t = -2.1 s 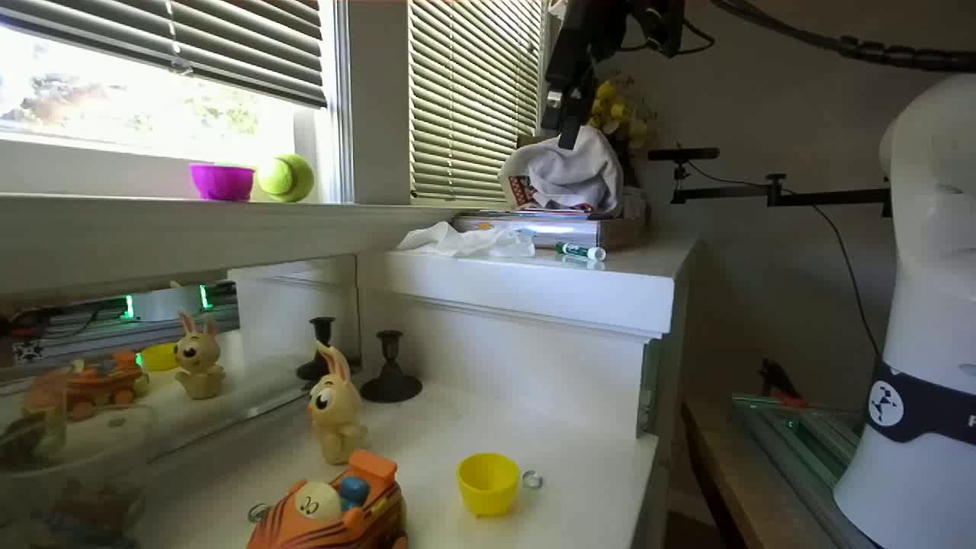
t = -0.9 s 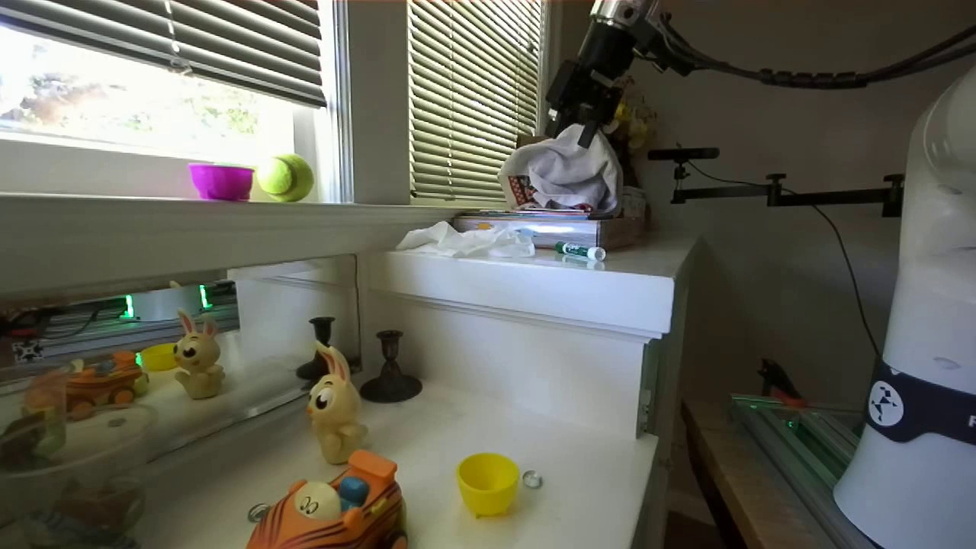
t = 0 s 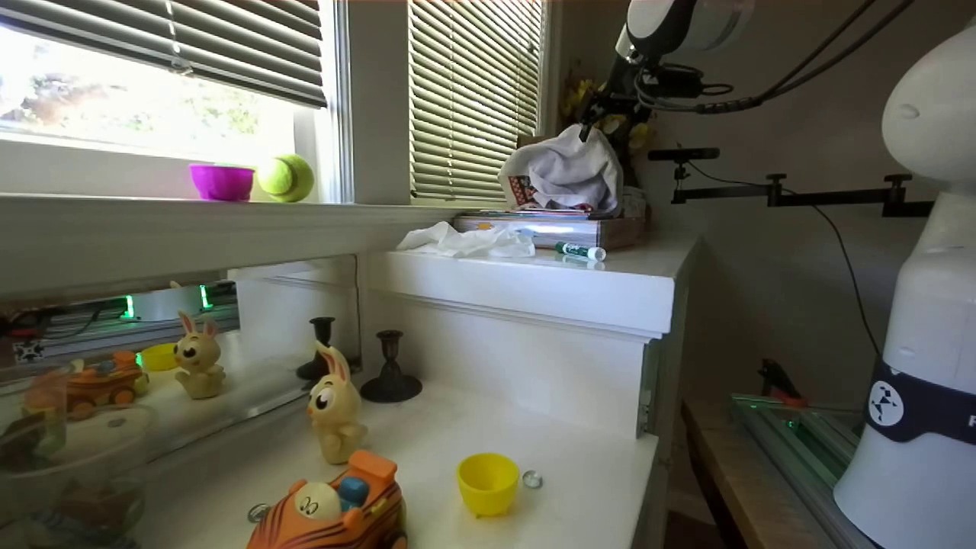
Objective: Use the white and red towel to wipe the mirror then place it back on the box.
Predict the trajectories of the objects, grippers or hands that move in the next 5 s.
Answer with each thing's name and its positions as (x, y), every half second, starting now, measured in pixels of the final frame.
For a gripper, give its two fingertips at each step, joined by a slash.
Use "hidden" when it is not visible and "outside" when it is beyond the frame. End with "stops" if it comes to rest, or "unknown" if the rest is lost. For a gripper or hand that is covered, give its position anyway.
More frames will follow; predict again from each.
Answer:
white and red towel: (564, 172) (564, 172) (563, 170) (566, 155) (556, 113) (474, 80) (405, 89) (410, 133) (454, 200) (458, 262) (442, 302)
gripper: (620, 139)/(584, 139) (603, 148)/(583, 150) (585, 127)/(583, 127) (580, 96)/(579, 96) (556, 22)/(554, 21) outside outside outside (449, 41)/(448, 39) (455, 130)/(454, 129) (437, 180)/(437, 179)

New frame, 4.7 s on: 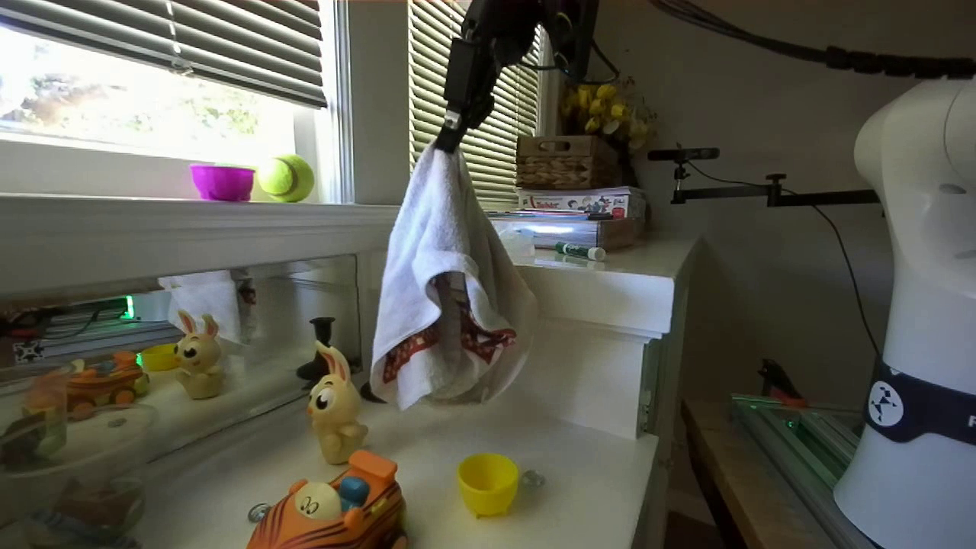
white and red towel: (450, 290) (436, 314) (424, 328) (416, 330) (412, 335) (412, 344) (413, 348) (411, 342) (400, 341) (387, 348) (380, 356)
gripper: (446, 155)/(445, 154) (431, 198)/(431, 198) (414, 220)/(413, 220) (398, 225)/(397, 225) (387, 225)/(386, 225) (399, 245)/(398, 245) (396, 247)/(396, 247) (393, 240)/(392, 240) (375, 237)/(374, 237) (340, 248)/(339, 249) (337, 275)/(336, 276)

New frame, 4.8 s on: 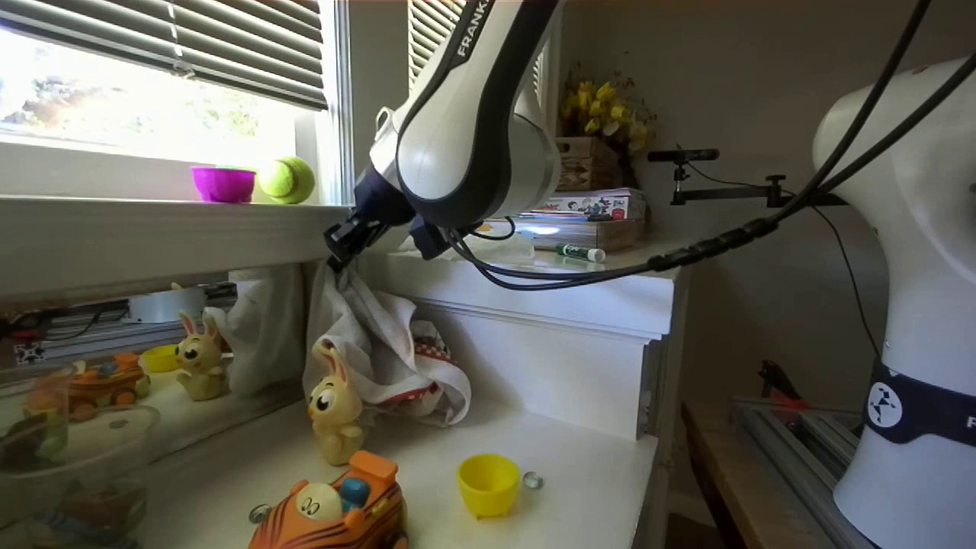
white and red towel: (380, 354) (381, 359) (379, 362) (373, 364) (360, 364) (364, 362) (342, 363) (303, 364) (264, 366) (259, 387) (288, 383)
gripper: (335, 263)/(334, 264) (340, 285)/(339, 286) (334, 292)/(333, 292) (313, 298)/(312, 299) (278, 301)/(277, 302) (297, 296)/(296, 297) (350, 264)/(349, 265) (320, 271)/(319, 271) (189, 282)/(188, 283) (199, 315)/(197, 316) (270, 306)/(269, 306)

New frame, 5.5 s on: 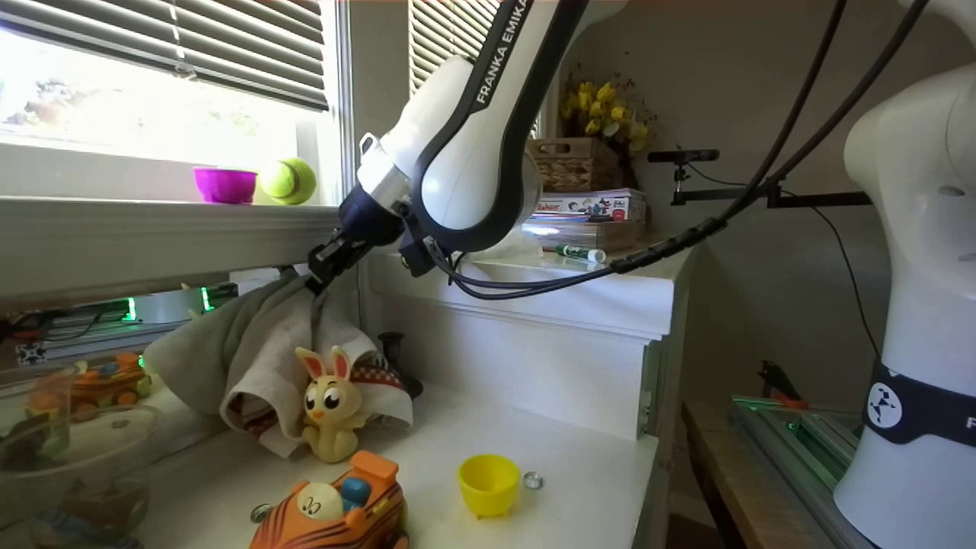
white and red towel: (311, 371) (313, 363) (316, 355) (326, 323) (347, 244) (368, 165) (411, 113) (484, 101) (550, 98) (593, 113) (597, 135)
gripper: (313, 287)/(312, 287) (305, 264)/(304, 264) (301, 248)/(300, 248) (319, 220)/(318, 220) (304, 90)/(302, 89) outside outside outside outside (614, 6)/(613, 6) (608, 45)/(607, 44)

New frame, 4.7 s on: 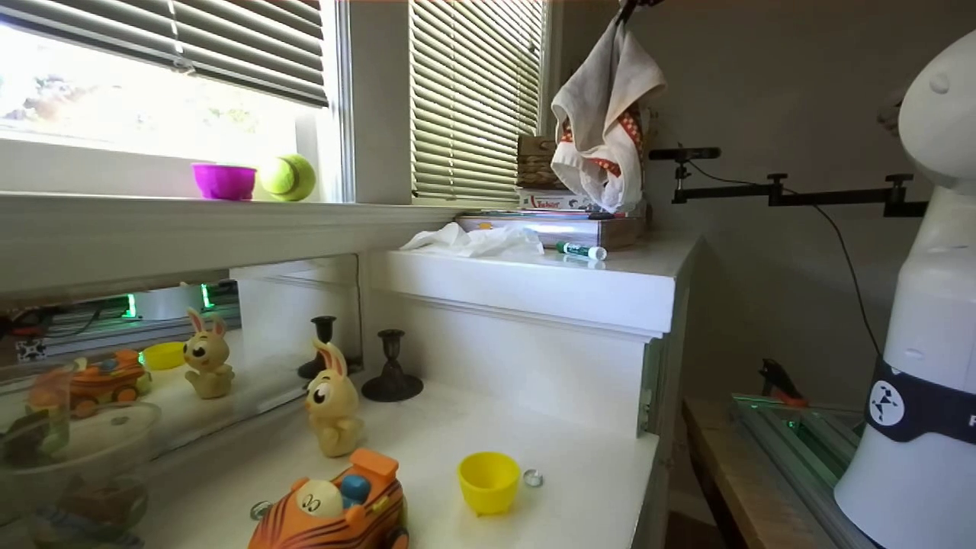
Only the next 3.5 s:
white and red towel: (605, 122) (590, 146) (580, 164) (580, 183) (580, 187) stops
gripper: (619, 23)/(618, 23) (591, 65)/(590, 65) (566, 103)/(565, 103) (543, 138)/(542, 138) (530, 163)/(529, 163) (535, 186)/(533, 184) (531, 151)/(511, 142) (503, 94)/(468, 68)

